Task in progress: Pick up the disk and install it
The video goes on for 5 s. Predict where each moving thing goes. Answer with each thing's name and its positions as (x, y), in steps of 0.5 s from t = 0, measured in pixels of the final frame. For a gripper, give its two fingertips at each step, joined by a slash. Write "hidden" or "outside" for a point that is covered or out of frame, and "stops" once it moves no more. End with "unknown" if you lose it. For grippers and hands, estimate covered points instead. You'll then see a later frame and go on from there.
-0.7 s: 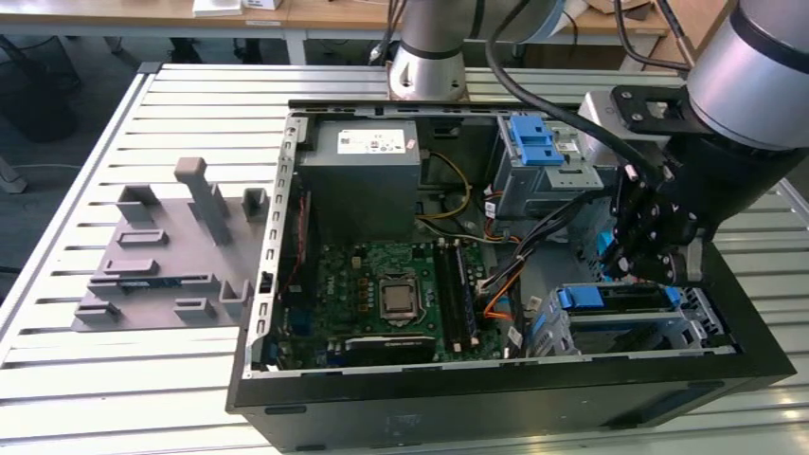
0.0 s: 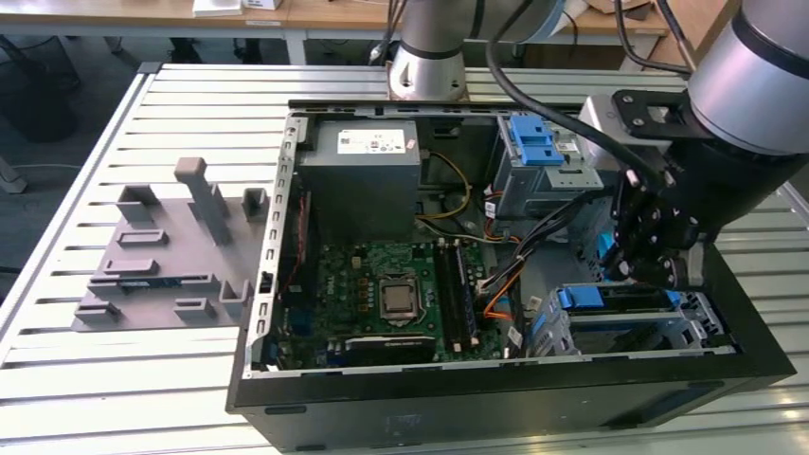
gripper: (613, 268)/(615, 274) (614, 272)/(615, 278) (616, 276)/(617, 282) (616, 277)/(618, 284) (618, 279)/(620, 285) (619, 280)/(621, 286) stops

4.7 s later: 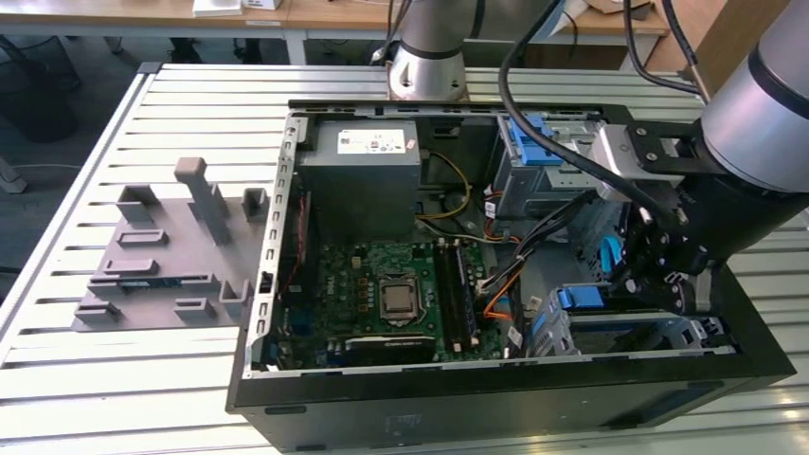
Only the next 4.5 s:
gripper: (619, 284)/(621, 290) (618, 280)/(622, 295) (619, 275)/(625, 295) (623, 271)/(628, 291) (625, 278)/(627, 284) (624, 283)/(624, 284) (624, 285)/(624, 285) (625, 283)/(625, 284) (627, 280)/(627, 281) (631, 276)/(631, 277)

